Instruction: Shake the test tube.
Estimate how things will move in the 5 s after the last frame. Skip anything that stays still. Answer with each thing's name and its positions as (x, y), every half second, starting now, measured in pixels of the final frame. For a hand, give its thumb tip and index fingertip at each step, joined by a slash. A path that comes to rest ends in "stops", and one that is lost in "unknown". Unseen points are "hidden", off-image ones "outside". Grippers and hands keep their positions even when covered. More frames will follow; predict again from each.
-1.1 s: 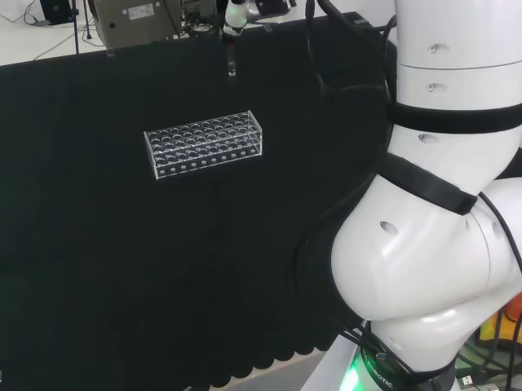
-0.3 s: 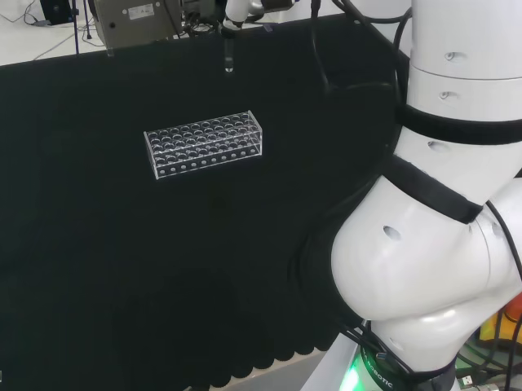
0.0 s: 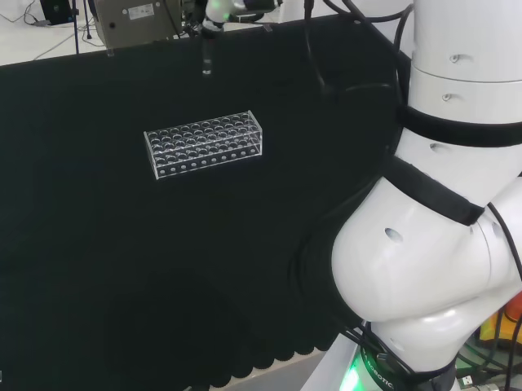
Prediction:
clear test tube: (207, 51) (173, 51) (206, 48) (278, 39) (279, 44) (223, 56) (207, 51) (264, 55) (255, 55) (246, 55) (215, 55)
robot hand: (209, 34)/(206, 27) (175, 34)/(171, 27) (206, 33)/(203, 25) (273, 25)/(275, 18) (275, 29)/(276, 21) (223, 37)/(222, 29) (208, 33)/(205, 26) (259, 37)/(261, 29) (252, 36)/(252, 29) (245, 35)/(244, 28) (215, 35)/(213, 28)

